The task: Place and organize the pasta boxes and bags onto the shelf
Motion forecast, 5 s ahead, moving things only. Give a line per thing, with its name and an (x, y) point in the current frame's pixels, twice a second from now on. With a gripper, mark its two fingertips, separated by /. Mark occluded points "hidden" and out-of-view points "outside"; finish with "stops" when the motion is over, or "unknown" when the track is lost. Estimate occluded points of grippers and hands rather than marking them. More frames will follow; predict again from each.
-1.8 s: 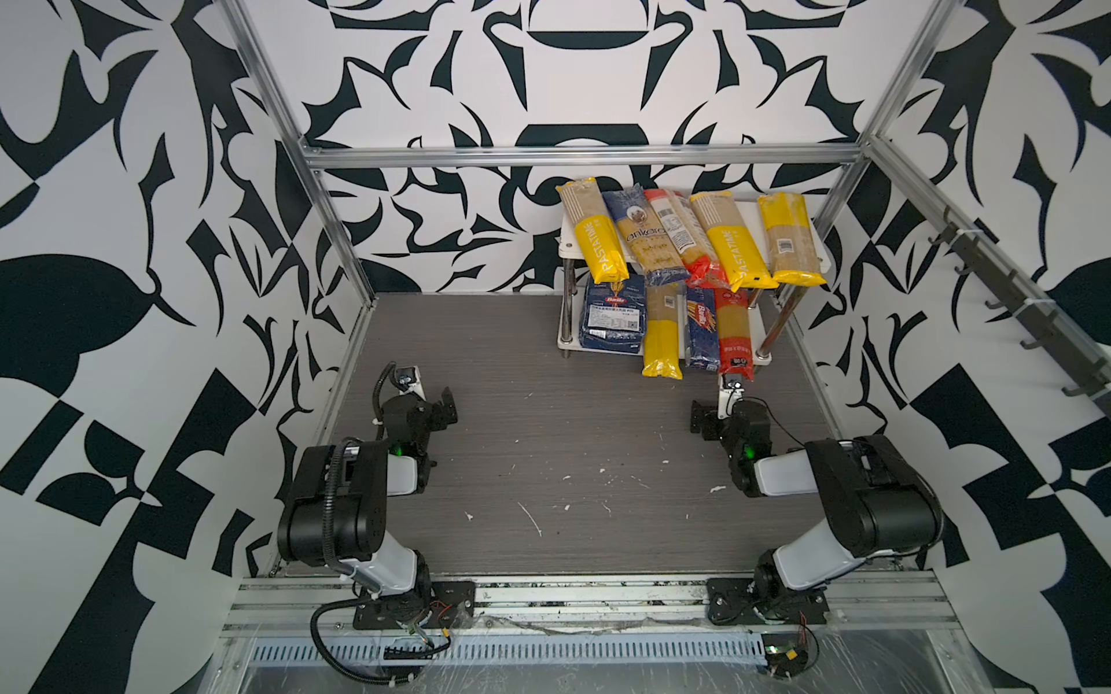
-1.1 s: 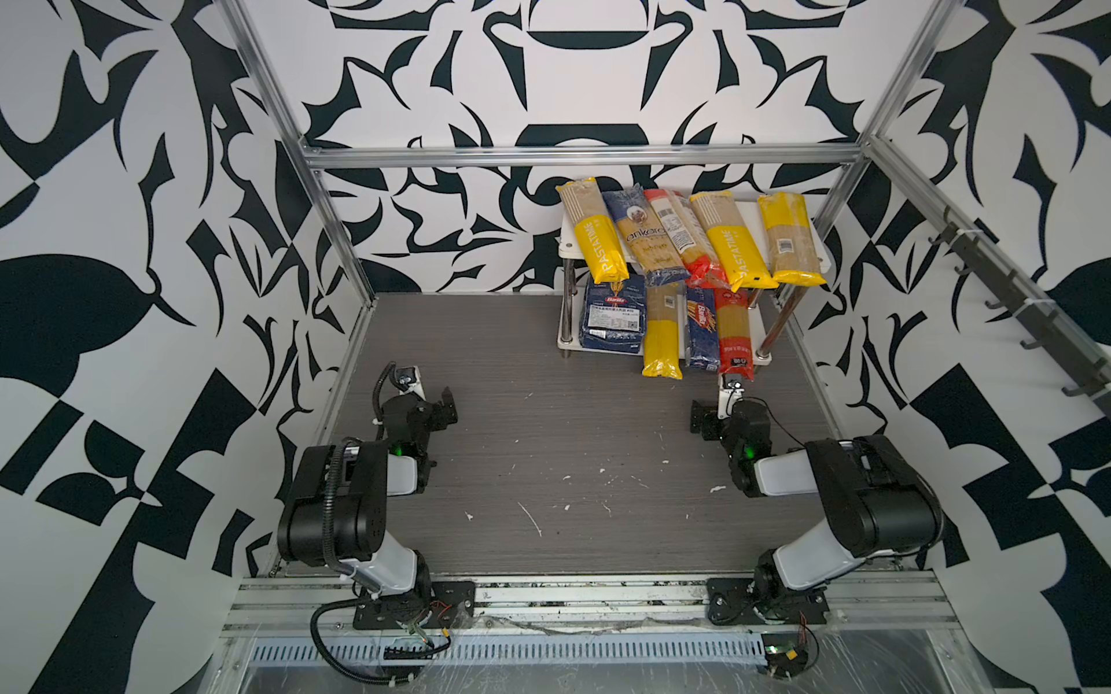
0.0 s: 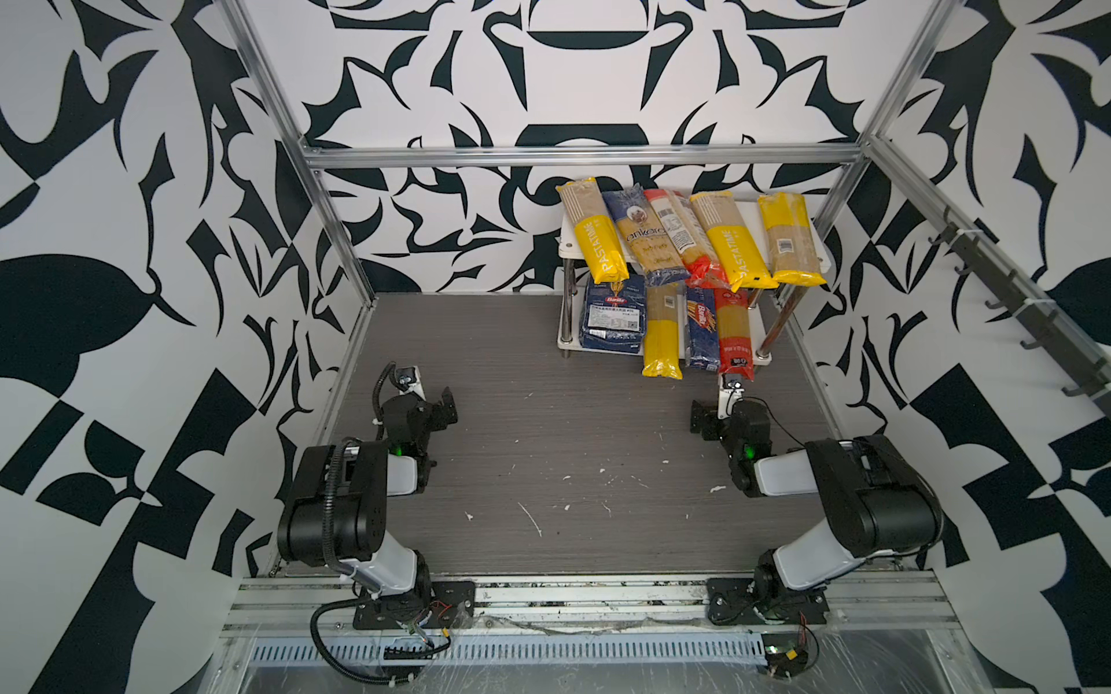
robot's right gripper: (695, 403)/(737, 402) (695, 403)/(737, 402) (695, 403)/(737, 402) (695, 403)/(737, 402) (705, 384)/(751, 382) (694, 401)/(737, 398) stops

